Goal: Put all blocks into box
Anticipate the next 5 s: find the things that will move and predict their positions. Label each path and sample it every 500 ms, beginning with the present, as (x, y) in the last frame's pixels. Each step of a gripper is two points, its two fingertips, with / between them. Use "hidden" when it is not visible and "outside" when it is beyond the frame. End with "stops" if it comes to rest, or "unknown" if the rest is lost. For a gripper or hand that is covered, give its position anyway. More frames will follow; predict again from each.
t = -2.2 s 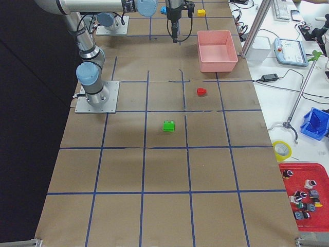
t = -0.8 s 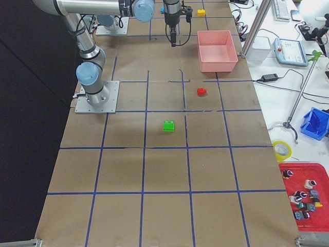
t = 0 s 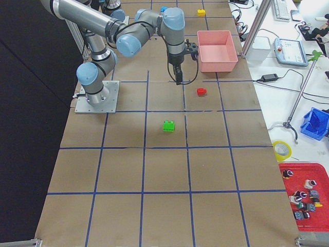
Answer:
green block: (169, 126) (169, 126) (169, 126) (169, 126) (169, 126) (169, 126) (169, 126) (170, 123) (172, 118) (179, 105) (196, 74)
robot's left gripper: outside outside outside (169, 1)/(164, 5) (172, 6)/(167, 11) (172, 9)/(167, 14) (171, 10)/(166, 15) (170, 11)/(166, 15) (170, 12)/(166, 15) (170, 9)/(167, 12) outside
robot's right gripper: (175, 72)/(178, 84) (171, 97)/(173, 110) (172, 104)/(172, 117) (173, 114)/(173, 127) (172, 117)/(172, 130) (170, 119)/(170, 132) (169, 121)/(168, 133) (166, 124)/(166, 132) (170, 116)/(169, 125) (187, 86)/(187, 94) (208, 55)/(209, 62)

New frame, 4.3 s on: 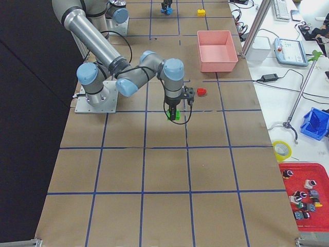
green block: (174, 115) (191, 84) (208, 54) (219, 37) (217, 49) (216, 57) stops
blue block: (167, 10) hidden hidden hidden hidden hidden hidden hidden hidden hidden (214, 45)
robot's left gripper: (170, 11)/(166, 14) outside/(170, 3) outside outside outside outside/(211, 3) (213, 16)/(216, 20) (213, 34)/(215, 38) (214, 38)/(216, 43) (217, 26)/(220, 32) (214, 4)/(217, 10)
robot's right gripper: (179, 97)/(180, 106) (201, 65)/(202, 73) (215, 38)/(215, 45) (218, 29)/(218, 37) (219, 28)/(219, 38) (220, 32)/(220, 42) (216, 45)/(218, 55) (210, 62)/(211, 72) (209, 75)/(211, 85) (203, 82)/(205, 92) (199, 85)/(201, 95)

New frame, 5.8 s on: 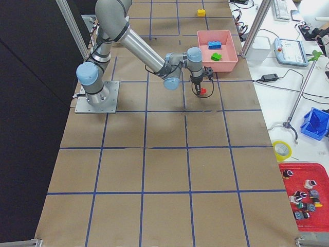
red block: (202, 92) (208, 75) (215, 58) (221, 39) (217, 45) (213, 51) stops
yellow block: (201, 12) (201, 12) hidden hidden hidden hidden hidden hidden hidden (215, 4) (215, 14)
robot's left gripper: outside outside (202, 1)/(204, 6) (199, 9)/(200, 15) (199, 12)/(200, 17) (199, 13)/(200, 17) (200, 13)/(201, 17) (203, 2)/(204, 5) outside (211, 3)/(213, 6) (211, 21)/(213, 26)
robot's right gripper: (198, 91)/(198, 94) (202, 77)/(203, 81) (211, 49)/(213, 53) (217, 39)/(219, 43) (217, 37)/(219, 43) (214, 32)/(218, 43) (206, 30)/(209, 41) (184, 28)/(187, 38) (173, 30)/(174, 40) (172, 32)/(173, 42) (173, 33)/(173, 44)

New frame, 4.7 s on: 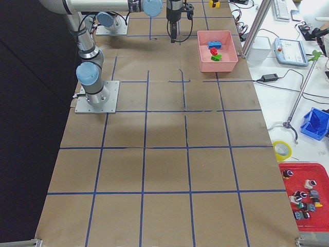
yellow block: (215, 4) (215, 19) (215, 34) (215, 49) stops
robot's left gripper: (211, 9)/(214, 12) (212, 26)/(214, 31) (214, 36)/(216, 41) (214, 25)/(217, 32) (204, 4)/(206, 11) outside outside stops
robot's right gripper: (172, 33)/(173, 43) (173, 33)/(173, 44) (172, 34)/(173, 44) (173, 34)/(173, 44) (173, 35)/(174, 45) (175, 35)/(176, 45) (177, 37)/(177, 47) stops

